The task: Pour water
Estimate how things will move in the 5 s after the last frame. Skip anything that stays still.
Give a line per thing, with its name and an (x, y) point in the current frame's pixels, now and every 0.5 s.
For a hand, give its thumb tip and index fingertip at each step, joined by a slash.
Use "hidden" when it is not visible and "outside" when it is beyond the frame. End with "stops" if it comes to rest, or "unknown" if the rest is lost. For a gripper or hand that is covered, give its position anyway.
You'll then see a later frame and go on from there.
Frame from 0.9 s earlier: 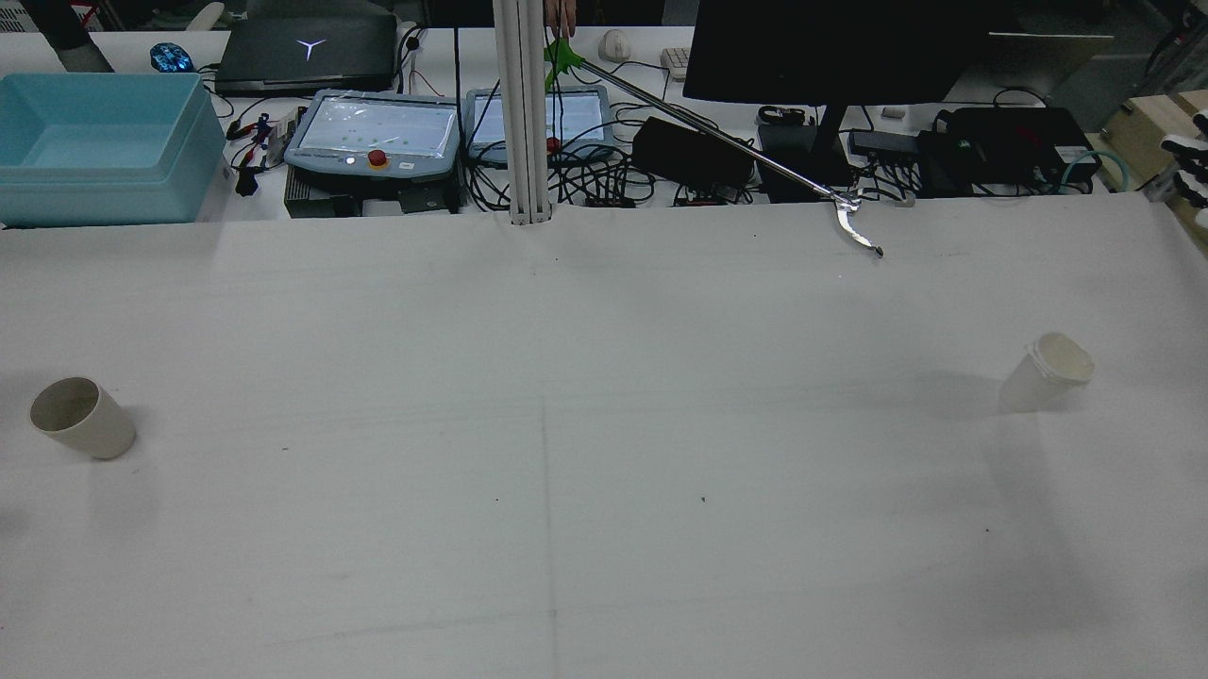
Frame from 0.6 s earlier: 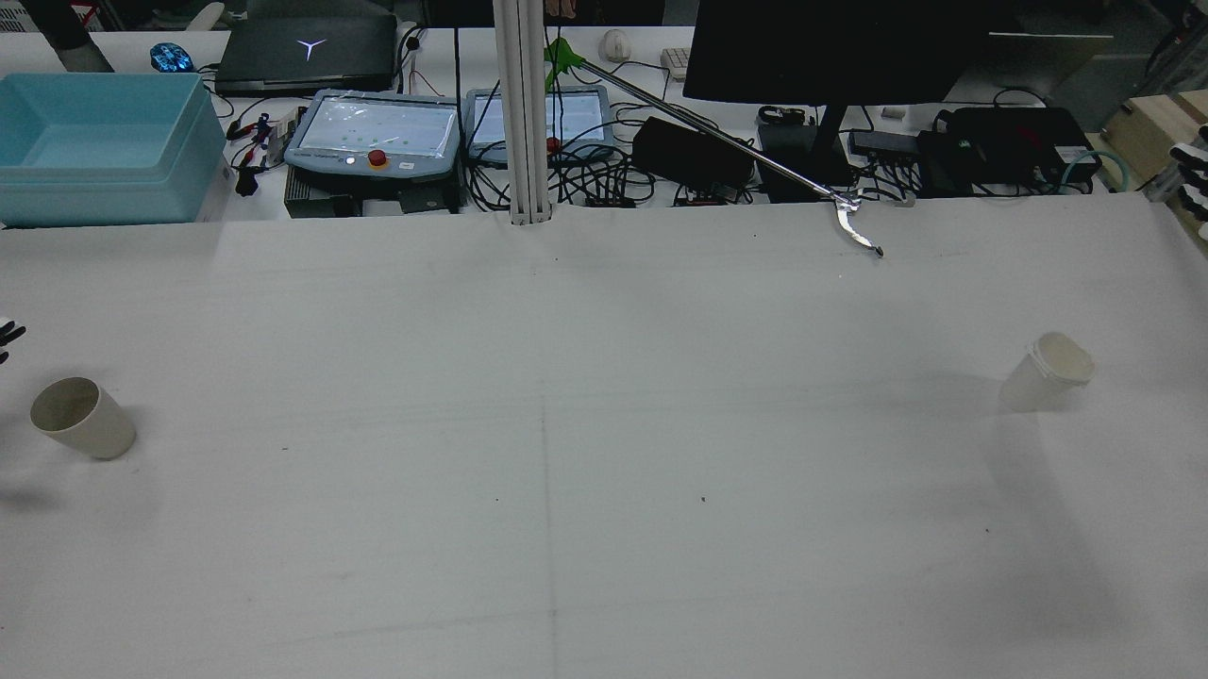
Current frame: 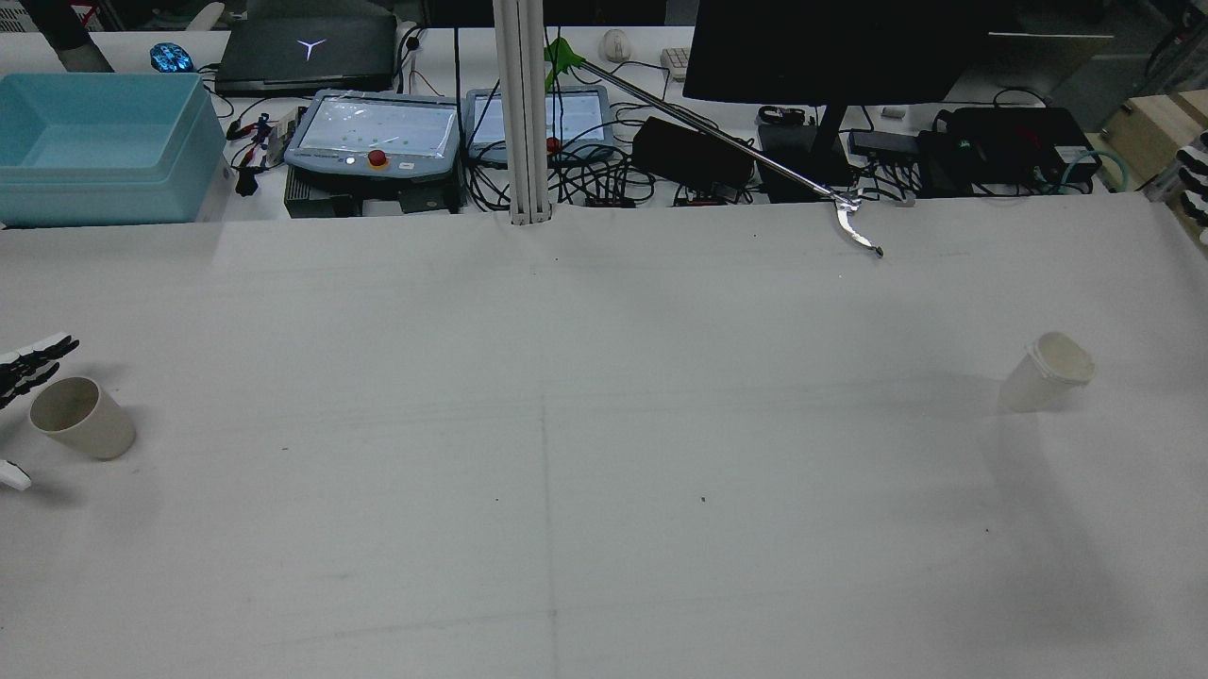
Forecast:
beige paper cup: (83, 417) (83, 417) (85, 415) (93, 411) (103, 397) (119, 375) (125, 354) (120, 343) (115, 341) (116, 338) (194, 322)
white paper cup: (1048, 372) (1048, 372) (1048, 372) (1048, 372) (1048, 372) (1048, 372) (1048, 372) (1048, 372) (1045, 370) (1043, 361) (1061, 257)
left robot hand: (28, 485)/(77, 339) (47, 483)/(96, 342) (86, 481)/(132, 345) (101, 465)/(147, 330) (124, 435)/(158, 320) (148, 402)/(176, 298) (155, 380)/(183, 276) (150, 369)/(177, 265) (145, 365)/(171, 261) (147, 363)/(173, 258) (225, 347)/(247, 247)
right robot hand: (1202, 238)/(1202, 136) (1204, 240)/(1202, 138) outside outside outside (1206, 324)/(1204, 226) (1174, 346)/(1162, 258) (1126, 386)/(1104, 296) (1079, 397)/(1055, 307) (1037, 385)/(1011, 300) (1044, 294)/(1005, 209)

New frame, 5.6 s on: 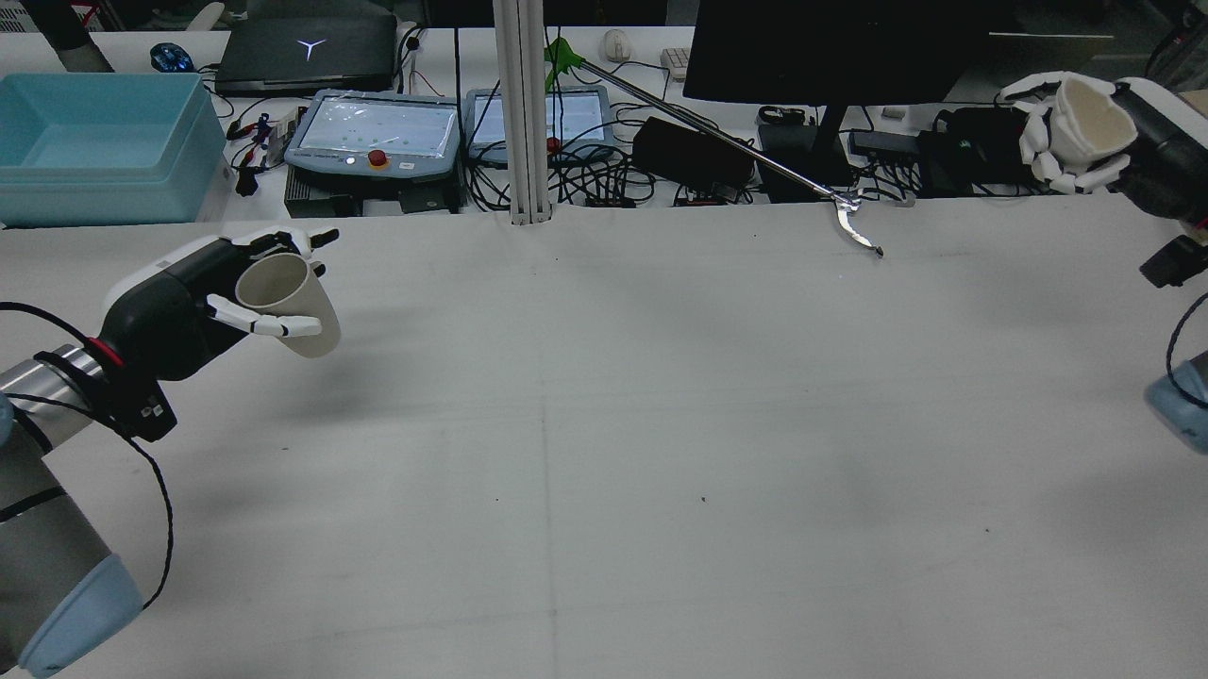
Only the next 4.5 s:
beige paper cup: (289, 302) (479, 307) (551, 309) (563, 290) (532, 273) (390, 313) (189, 363) (81, 390) (67, 408) (57, 421)
white paper cup: (1083, 128) hidden hidden (665, 90) (639, 184) (871, 73) (1098, 67) (1127, 197) (1096, 288) (1089, 302)
left robot hand: (321, 326)/(338, 234) (514, 332)/(523, 242) (588, 333)/(592, 242) (600, 313)/(600, 221) (569, 295)/(569, 201) (424, 338)/(439, 242) (219, 390)/(249, 289) (110, 418)/(144, 314) (96, 436)/(129, 331) (89, 449)/(121, 345)
right robot hand: (1053, 183)/(997, 98) outside outside (667, 132)/(603, 77) (644, 237)/(568, 157) (839, 134)/(783, 60) (1047, 124)/(1018, 46) (1090, 237)/(1066, 154) (1068, 305)/(1048, 232) (1063, 313)/(1048, 232)

